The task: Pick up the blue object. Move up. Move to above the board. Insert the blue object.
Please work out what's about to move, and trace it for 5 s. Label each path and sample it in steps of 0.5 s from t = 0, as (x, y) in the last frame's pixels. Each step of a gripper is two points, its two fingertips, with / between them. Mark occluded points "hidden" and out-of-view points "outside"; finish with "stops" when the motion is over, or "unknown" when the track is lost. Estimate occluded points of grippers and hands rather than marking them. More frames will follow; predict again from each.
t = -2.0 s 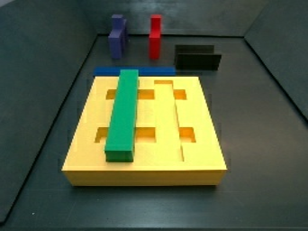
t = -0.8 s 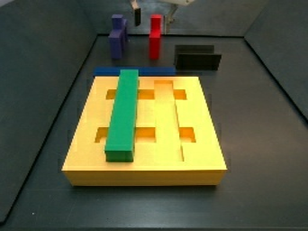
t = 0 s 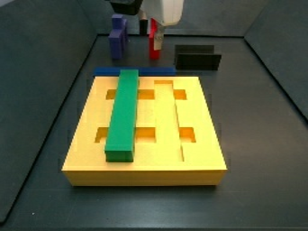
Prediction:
long blue bar: (135, 76) (135, 76) (135, 76) (135, 76) (135, 76) (135, 75) (135, 73) (134, 73) (133, 72) (133, 67) (131, 39)
robot gripper: (143, 35)/(157, 49) (140, 41)/(147, 57) (137, 54)/(137, 70) (133, 61)/(132, 78) (133, 65)/(133, 81) (133, 68)/(132, 82) (133, 70)/(133, 78) (132, 71)/(131, 79) (131, 70)/(131, 77) (131, 62)/(131, 70) (129, 33)/(128, 40)

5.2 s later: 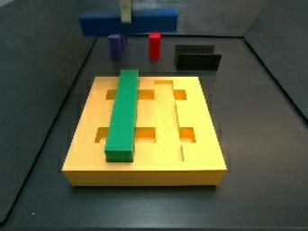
long blue bar: (128, 22) hidden hidden hidden hidden hidden hidden (147, 51) (153, 75) (158, 97) (163, 105)
robot gripper: (127, 16)/(126, 23) outside outside outside outside outside outside (130, 43)/(165, 45) (137, 68)/(170, 68) (143, 91)/(173, 91) (149, 102)/(177, 101)

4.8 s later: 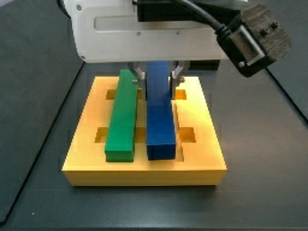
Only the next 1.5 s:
long blue bar: (159, 105) (169, 107) stops
robot gripper: (145, 100)/(173, 99) (155, 105)/(182, 104) (155, 106)/(182, 105) (154, 107)/(180, 106)

